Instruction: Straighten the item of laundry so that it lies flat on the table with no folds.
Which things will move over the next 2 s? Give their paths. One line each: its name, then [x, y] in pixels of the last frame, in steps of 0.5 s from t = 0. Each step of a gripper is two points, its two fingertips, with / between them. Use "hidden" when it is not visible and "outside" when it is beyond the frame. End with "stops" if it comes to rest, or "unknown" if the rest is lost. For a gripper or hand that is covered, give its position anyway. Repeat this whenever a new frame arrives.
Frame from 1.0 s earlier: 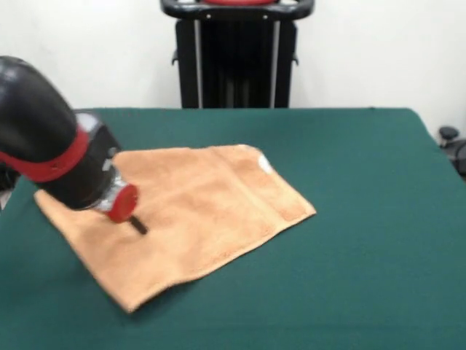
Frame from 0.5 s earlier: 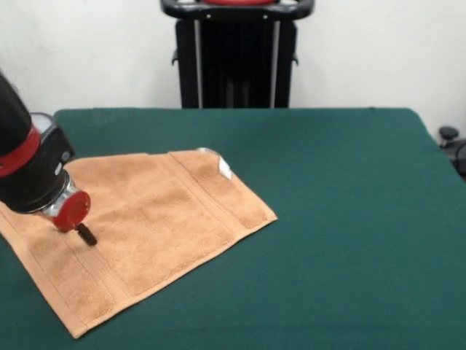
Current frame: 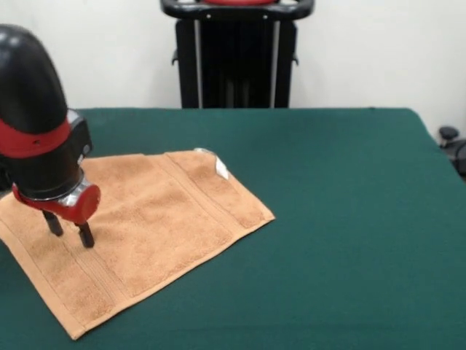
orange towel: [122, 225] [122, 225] [122, 224] [125, 224] [132, 223]
gripper: [86, 247]/[63, 237] [85, 250]/[60, 240] [87, 249]/[61, 239] [93, 245]/[67, 235] [126, 241]/[100, 231]

